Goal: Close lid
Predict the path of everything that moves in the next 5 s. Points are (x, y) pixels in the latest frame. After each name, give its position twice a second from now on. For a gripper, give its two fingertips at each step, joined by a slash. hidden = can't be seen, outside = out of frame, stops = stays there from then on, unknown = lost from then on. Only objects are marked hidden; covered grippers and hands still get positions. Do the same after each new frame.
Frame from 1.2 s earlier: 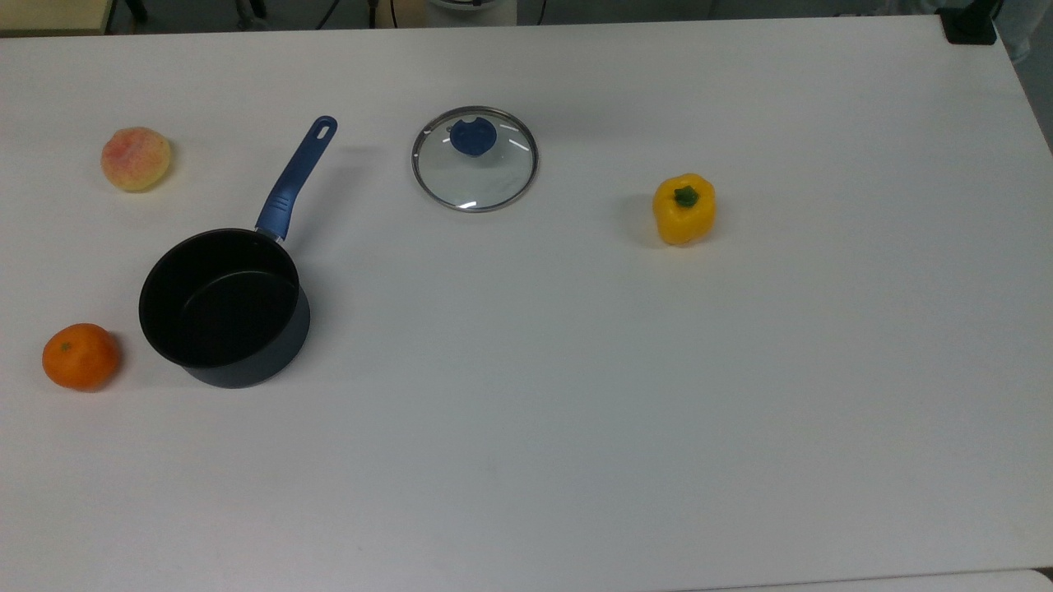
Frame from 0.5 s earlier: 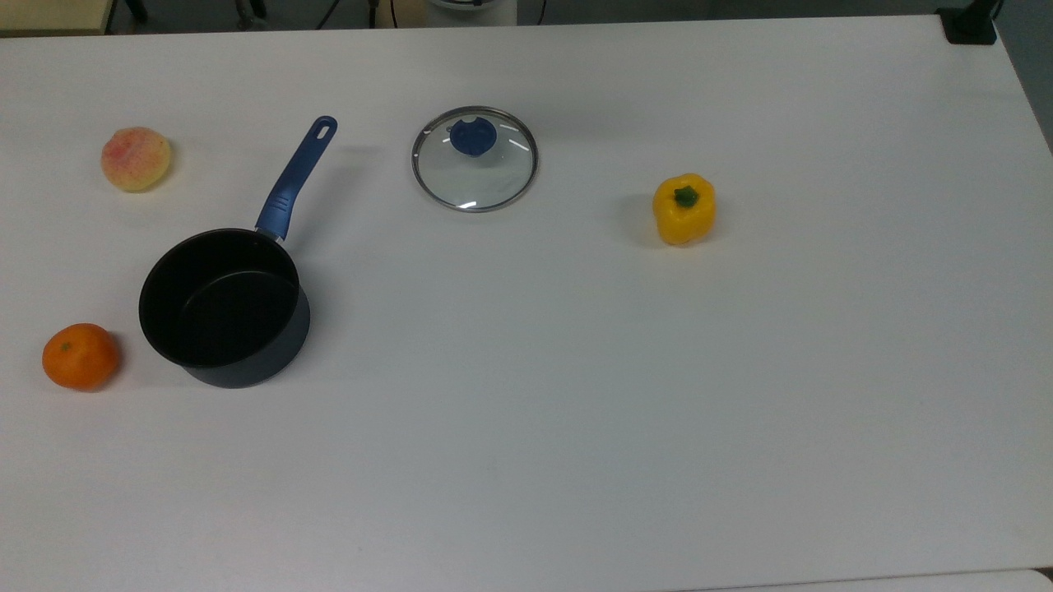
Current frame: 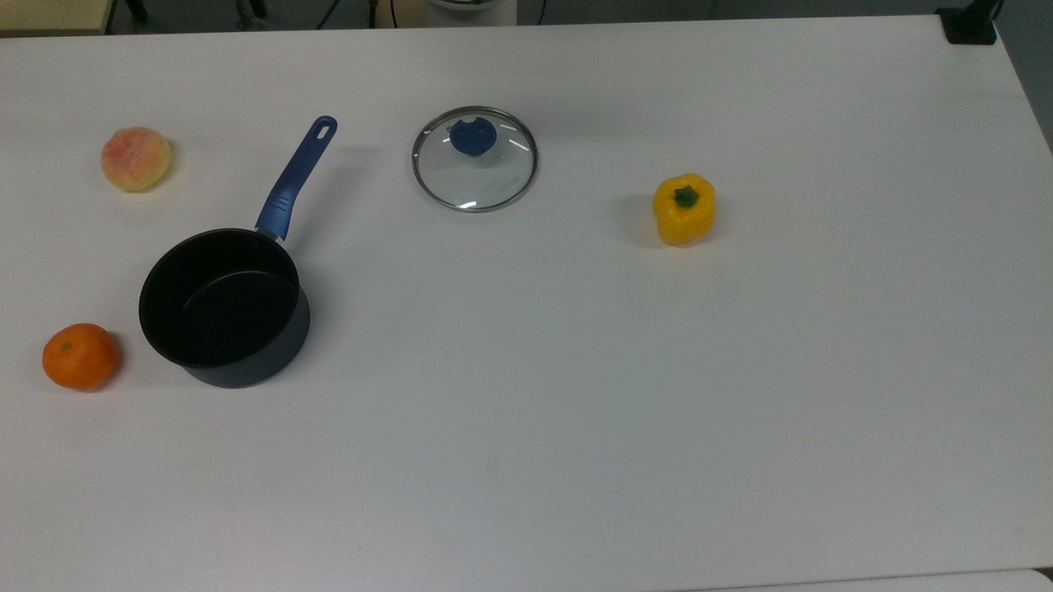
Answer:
glass lid with blue knob: (474, 158) (474, 158) (474, 158) (474, 158) (474, 158) (474, 158) (474, 158) (474, 158) (474, 157) (475, 155) (467, 119)
gripper: outside outside (373, 15)/(461, 15) (398, 36)/(477, 35) (429, 45)/(500, 35) (428, 93)/(497, 85) (439, 125)/(506, 117) (450, 139)/(510, 130) (450, 147)/(506, 139) (454, 146)/(499, 140) (443, 108)/(492, 102)

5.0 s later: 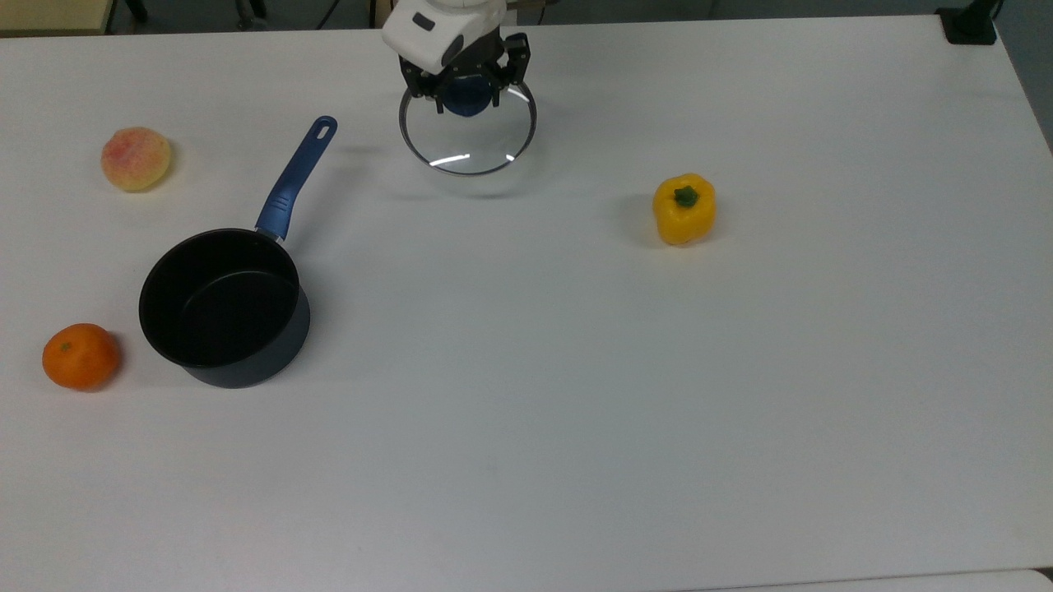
glass lid with blue knob: (467, 118) (417, 90) (341, 103) (268, 185) (219, 248) (206, 279) (213, 290) stops
gripper: (443, 107)/(492, 101) (400, 61)/(456, 57) (297, 75)/(356, 77) (225, 164)/(281, 173) (173, 229)/(227, 241) (168, 259)/(222, 271) (173, 267)/(227, 279) (179, 272)/(233, 284) (170, 275)/(235, 289) (153, 258)/(234, 277) (230, 88)/(314, 113)

